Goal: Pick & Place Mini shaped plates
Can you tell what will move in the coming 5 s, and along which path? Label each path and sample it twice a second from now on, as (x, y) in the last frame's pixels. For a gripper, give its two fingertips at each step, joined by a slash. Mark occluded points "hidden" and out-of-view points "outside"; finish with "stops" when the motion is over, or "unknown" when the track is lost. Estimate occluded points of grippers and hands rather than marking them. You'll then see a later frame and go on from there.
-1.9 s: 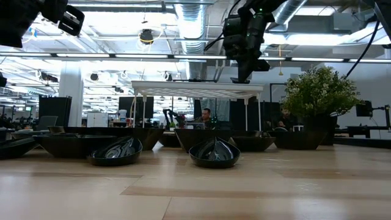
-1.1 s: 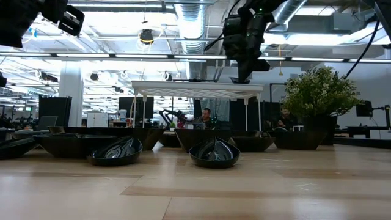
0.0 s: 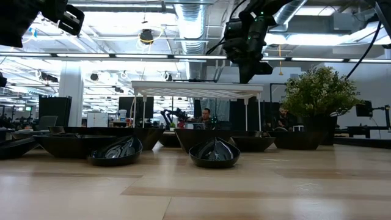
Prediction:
right gripper: (241, 86)/(245, 84) (241, 78)/(244, 77) (239, 63)/(243, 62) (253, 42)/(257, 41) (272, 24)/(275, 22) (275, 21)/(279, 19) (271, 4)/(276, 2) outside (164, 22)/(167, 18) (158, 52)/(161, 51) (155, 68)/(158, 68)

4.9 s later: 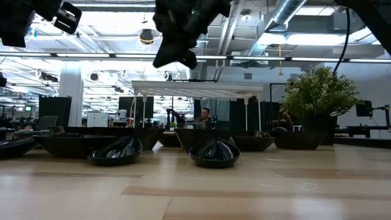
right gripper: (155, 67)/(158, 66) (158, 75)/(161, 75) (161, 80)/(164, 81) (162, 80)/(165, 81) (162, 89)/(165, 90) (159, 85)/(162, 86) (162, 86)/(164, 87) (157, 83)/(159, 84) (159, 64)/(162, 64) outside (307, 69)/(313, 68)

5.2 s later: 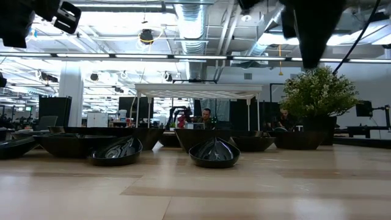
right gripper: (307, 69)/(313, 68) (336, 77)/(328, 71) (335, 64)/(326, 74) (279, 44)/(283, 76) (238, 51)/(247, 70) (244, 40)/(254, 57) (213, 101)/(226, 111) (214, 124)/(229, 129) (222, 136)/(238, 137) (217, 141)/(239, 143) (216, 147)/(241, 151)

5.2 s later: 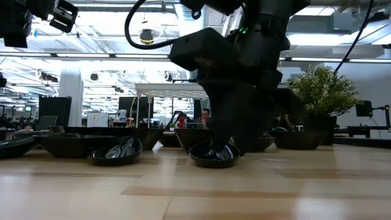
black teardrop mini plate: (214, 153) (219, 153) (223, 153) (223, 152) (219, 149) (215, 146) (210, 124) (207, 84) (209, 29) (220, 27) (235, 45)
right gripper: (217, 151)/(242, 155) (220, 152)/(237, 155) (222, 154)/(232, 156) (222, 153)/(229, 154) (220, 150)/(227, 151) (218, 147)/(225, 148) (214, 124)/(220, 125) (210, 85)/(216, 85) (213, 30)/(219, 30) (222, 28)/(226, 28) (236, 46)/(240, 46)

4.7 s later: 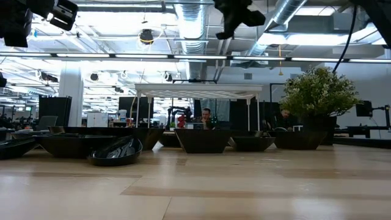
black teardrop mini plate: (225, 35) (241, 53) (249, 71) (242, 70) (246, 62) (247, 63) (243, 73) (241, 77) stops
right gripper: (227, 35)/(230, 35) (242, 53)/(246, 53) (249, 72)/(252, 71) (242, 71)/(245, 70) (246, 63)/(249, 62) (247, 64)/(251, 63) (243, 74)/(247, 74) (241, 79)/(245, 78) stops

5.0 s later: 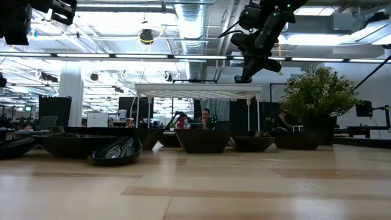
right gripper: (242, 81)/(246, 80) (240, 83)/(244, 82) (239, 86)/(243, 85) (238, 87)/(244, 86) (240, 81)/(246, 81) (239, 79)/(244, 80) (234, 77)/(238, 79) (226, 76)/(230, 78) (218, 59)/(221, 61) (211, 44)/(214, 45) (204, 31)/(207, 33)

